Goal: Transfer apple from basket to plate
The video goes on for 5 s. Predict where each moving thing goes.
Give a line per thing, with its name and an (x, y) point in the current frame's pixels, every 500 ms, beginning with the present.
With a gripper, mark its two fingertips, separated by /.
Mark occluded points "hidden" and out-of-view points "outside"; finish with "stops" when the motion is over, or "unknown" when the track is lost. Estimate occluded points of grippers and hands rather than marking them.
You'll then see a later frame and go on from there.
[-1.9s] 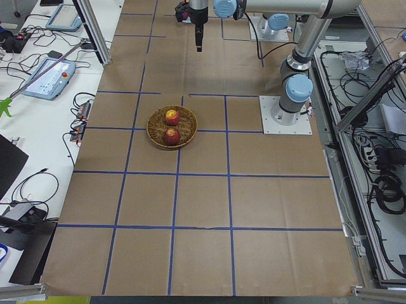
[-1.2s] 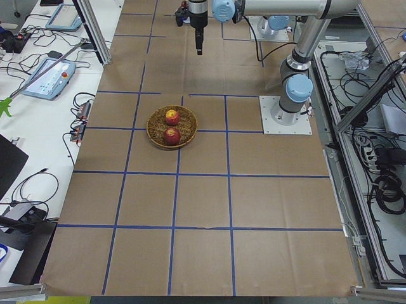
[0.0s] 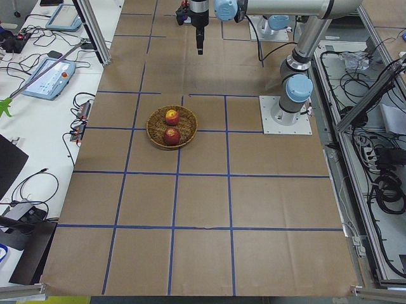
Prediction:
red-yellow apple: (172, 117) (172, 117) (172, 117) (172, 117) (172, 117) (172, 117) (172, 115) (172, 112) (176, 85) (180, 63) (180, 61)
robot's left gripper: (201, 55)/(201, 44) (198, 58)/(200, 47) (186, 80)/(190, 68) (170, 106)/(175, 93) (168, 120)/(172, 106) (169, 123)/(173, 109) (171, 124)/(174, 111) (171, 120)/(173, 111) (170, 91)/(172, 83) (181, 68)/(180, 61) (183, 62)/(182, 56)

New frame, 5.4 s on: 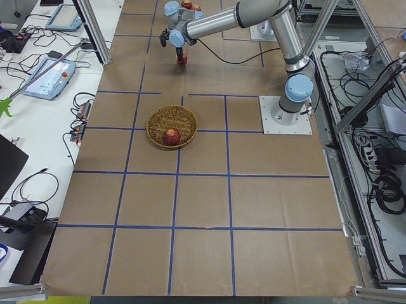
robot's left gripper: (182, 65)/(182, 59) (182, 64)/(182, 56) (182, 58)/(181, 49) (180, 49)/(180, 38) (192, 49)/(194, 37) (206, 49)/(207, 37) (205, 54)/(206, 43) (205, 54)/(206, 43) (206, 50)/(207, 37) stops
robot's right gripper: outside outside outside outside outside (186, 15)/(189, 6) (182, 42)/(186, 32) (181, 57)/(184, 47) (181, 64)/(183, 54) (181, 65)/(183, 56) (178, 60)/(180, 54)

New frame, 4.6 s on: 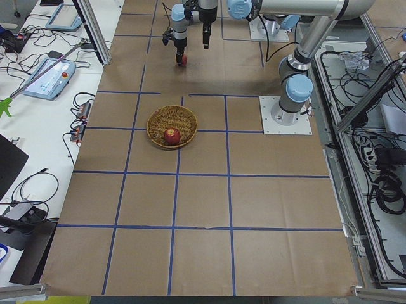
red-yellow apple: (181, 60) (177, 53) (178, 24) (179, 1) hidden hidden hidden (187, 3) stops
robot's right gripper: (181, 65)/(183, 57) (178, 58)/(180, 52) (176, 29)/(178, 23) (181, 2)/outside outside (189, 1)/outside (189, 5)/(189, 0) (189, 5)/outside (188, 1)/outside outside outside

